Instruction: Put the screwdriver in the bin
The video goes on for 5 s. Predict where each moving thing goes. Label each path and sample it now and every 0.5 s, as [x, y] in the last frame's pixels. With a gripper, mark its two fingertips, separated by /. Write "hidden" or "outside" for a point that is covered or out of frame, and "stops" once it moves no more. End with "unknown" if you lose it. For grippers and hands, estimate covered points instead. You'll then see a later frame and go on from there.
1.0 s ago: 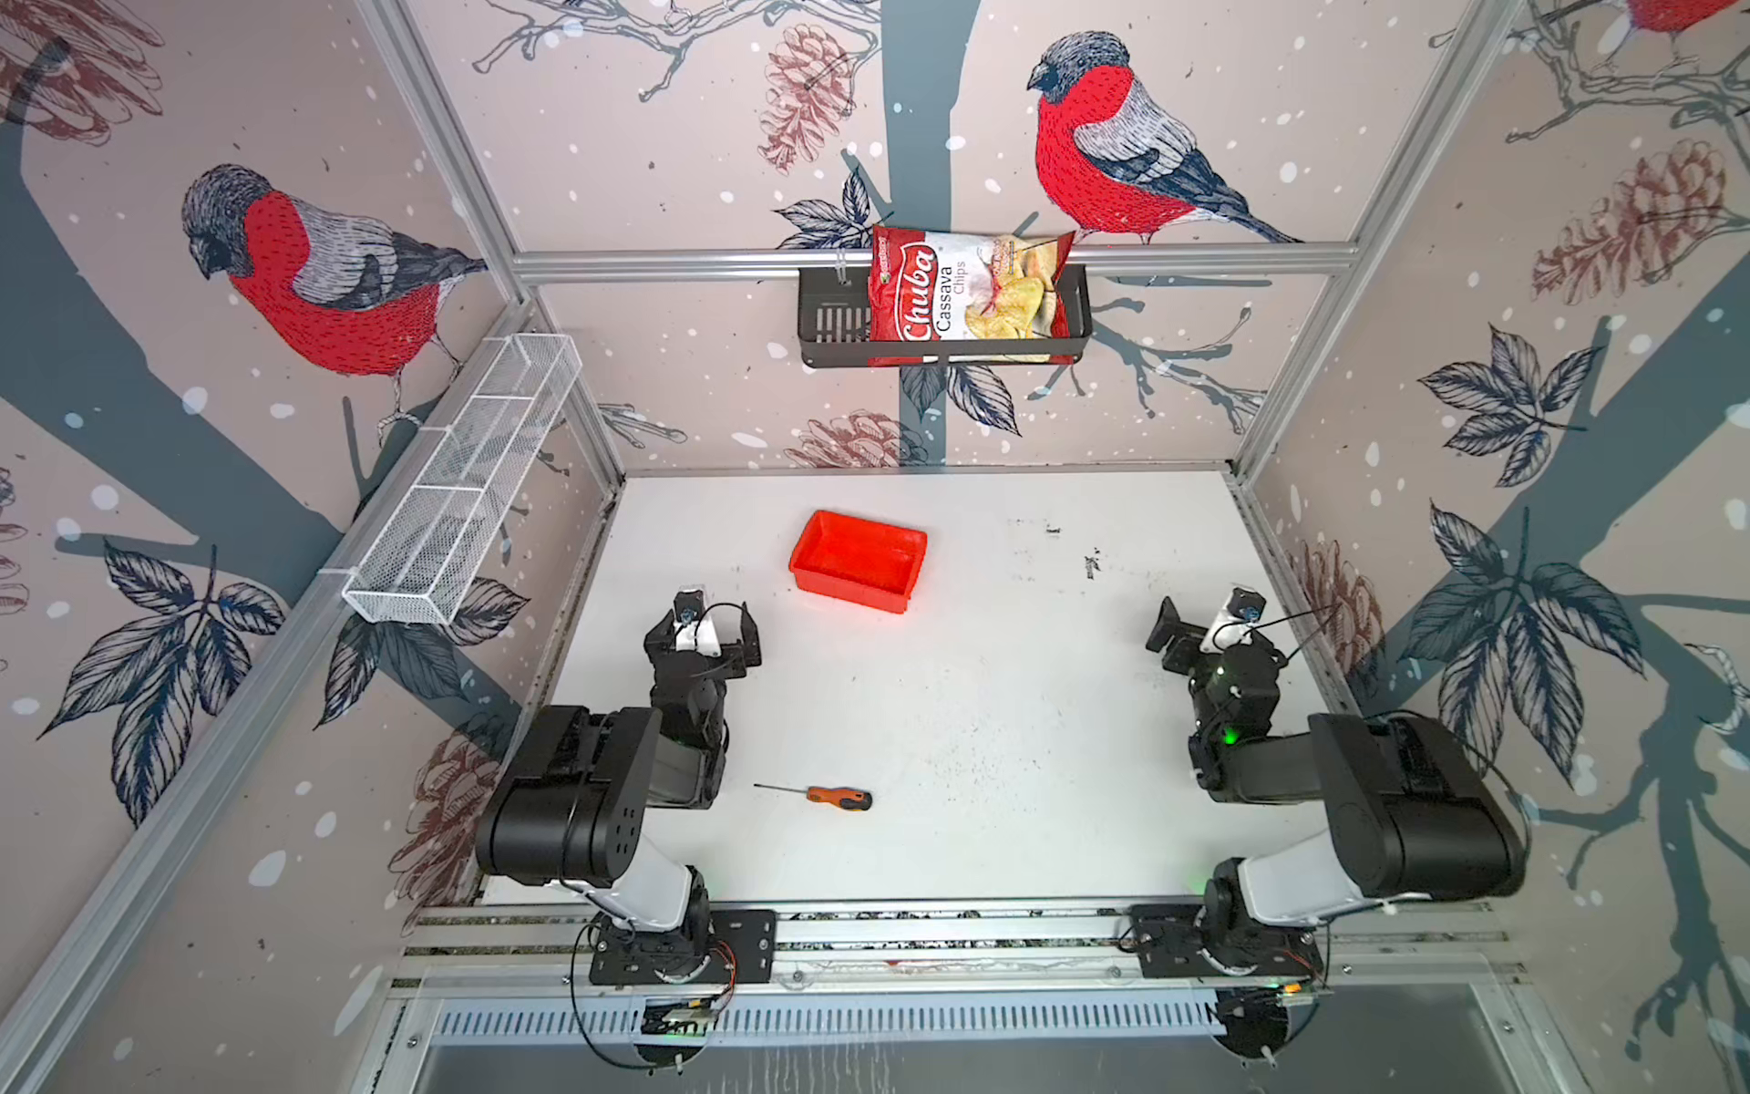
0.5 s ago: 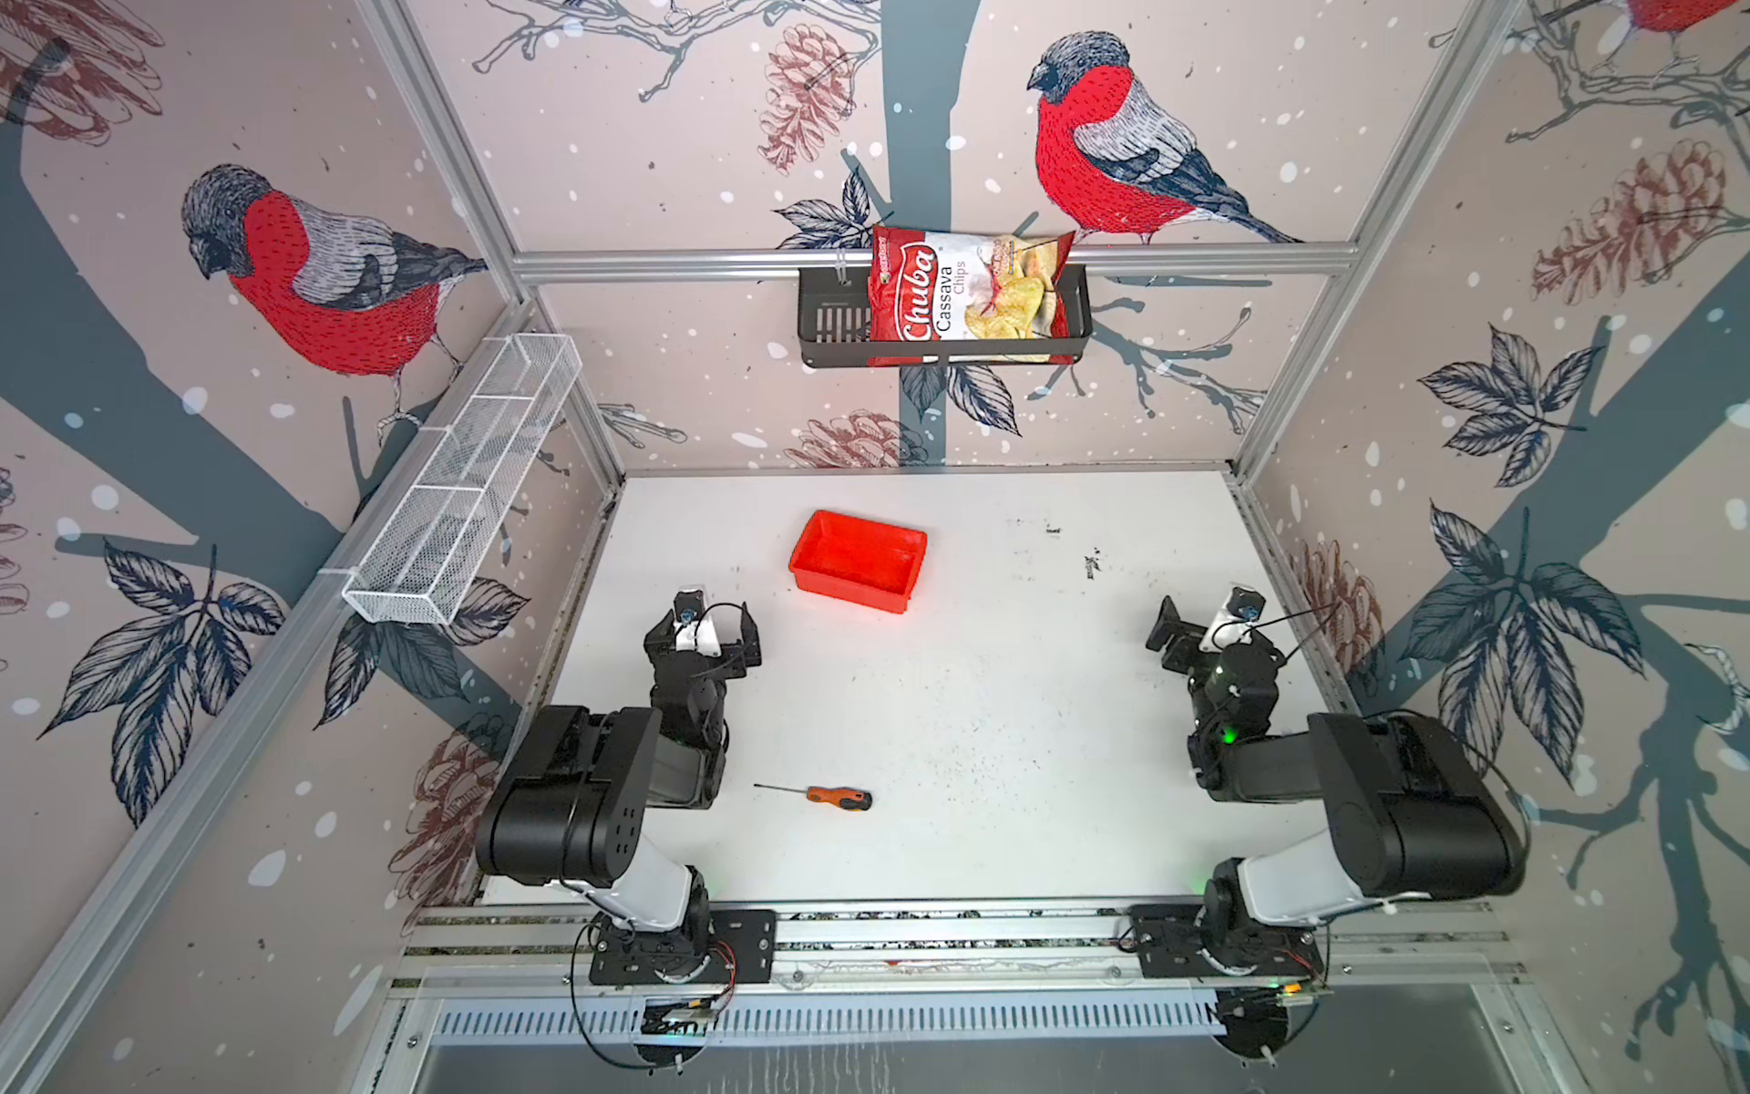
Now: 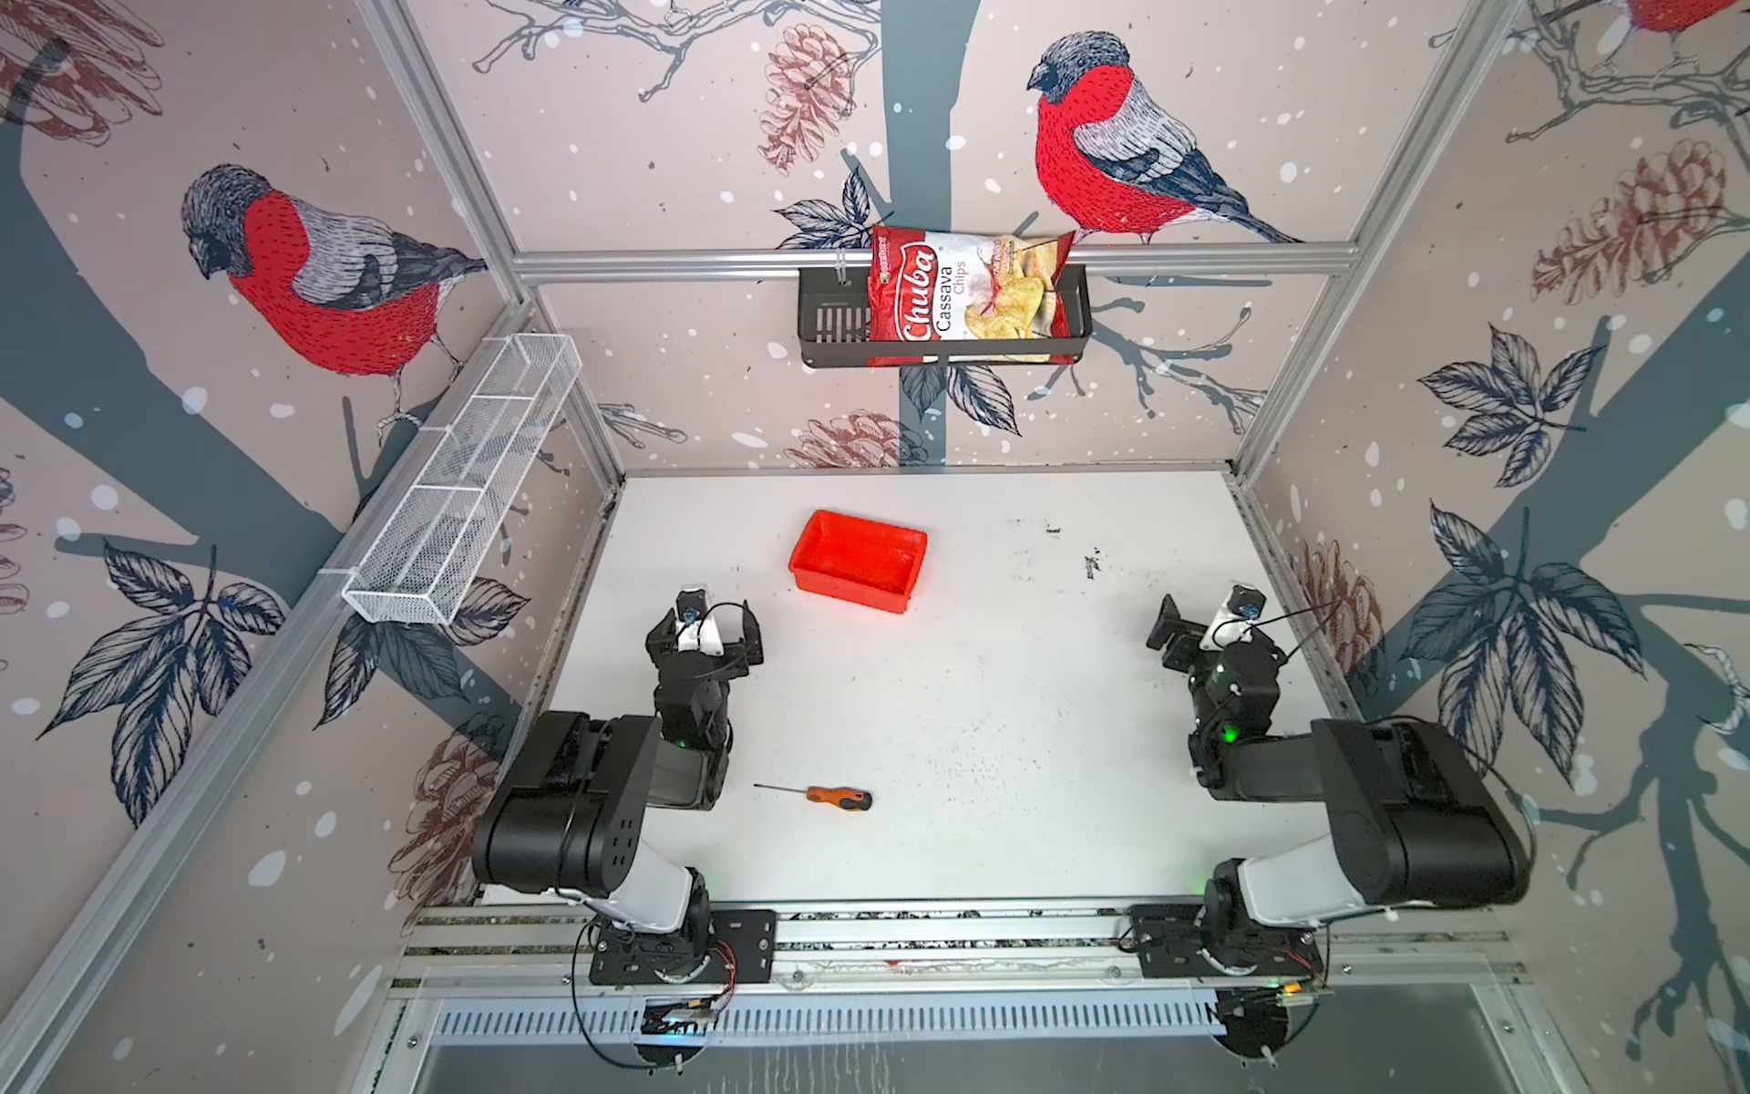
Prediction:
orange and black screwdriver: [820, 796] [820, 796] [820, 796] [820, 796] [820, 796] [820, 796] [820, 796] [823, 788] [822, 731] [823, 650] [839, 569]
left gripper: [667, 613]/[747, 604] [670, 563]/[752, 552] [724, 579]/[789, 581] [783, 656]/[816, 680] [810, 754]/[794, 807] [809, 774]/[793, 834] [815, 777]/[804, 818] [826, 779]/[818, 807] [828, 723]/[820, 753] [831, 642]/[823, 672] [847, 561]/[839, 590]
right gripper: [1168, 593]/[1239, 602] [1140, 580]/[1214, 585] [1056, 619]/[1118, 604] [985, 682]/[1042, 646] [964, 727]/[1019, 681] [962, 736]/[1017, 686] [962, 744]/[1017, 692] [965, 747]/[1017, 695] [964, 725]/[1017, 677] [956, 685]/[1013, 644] [940, 660]/[993, 618]

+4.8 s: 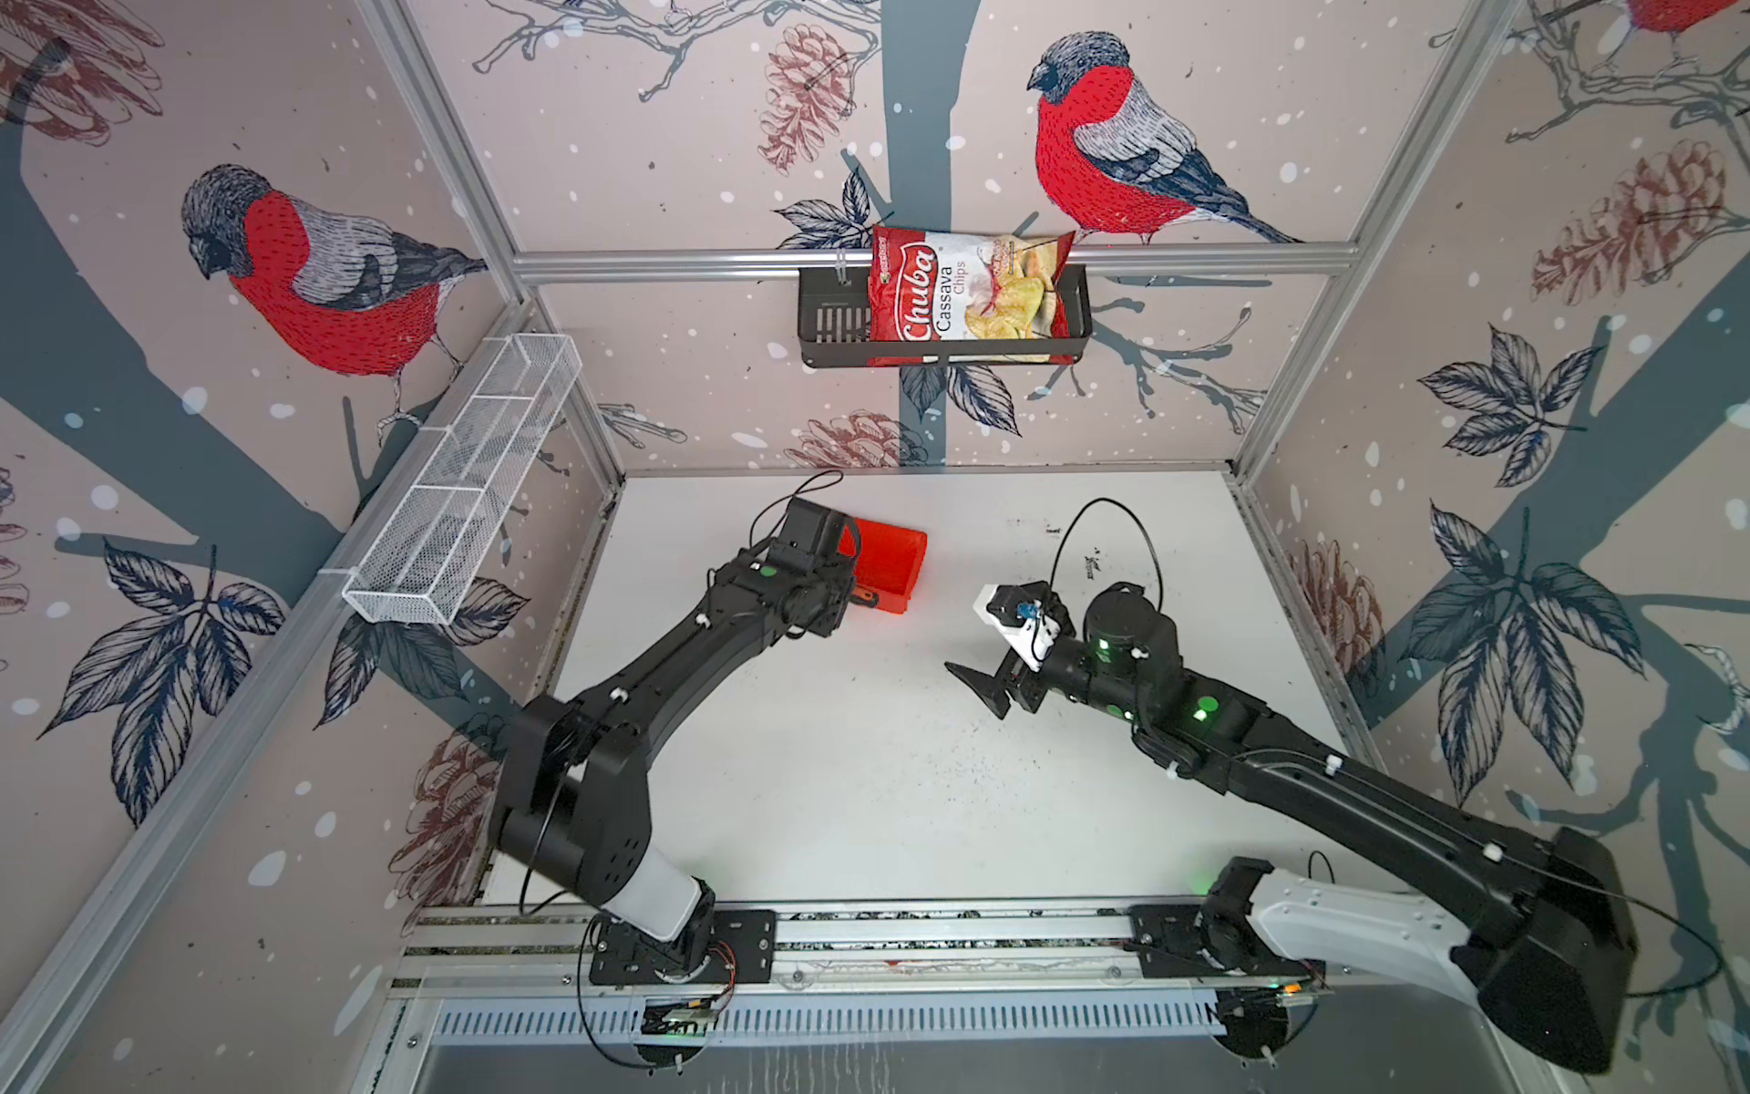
orange and black screwdriver: [831, 585] [853, 536] [855, 550] [856, 566] stops
left gripper: [839, 577]/[831, 607] [861, 528]/[853, 555] [863, 540]/[855, 568] [866, 537]/[854, 572] [885, 499]/[860, 548] [839, 502]/[869, 527] [735, 564]/[810, 572] [678, 606]/[764, 603] [663, 618]/[745, 609] stops
right gripper: [943, 662]/[998, 621] [932, 656]/[984, 613] [930, 640]/[982, 600] [931, 627]/[985, 589] [969, 593]/[1029, 562] [1049, 568]/[1119, 554] [1143, 585]/[1213, 587] [1172, 600]/[1243, 607] [1159, 604]/[1233, 609] stops

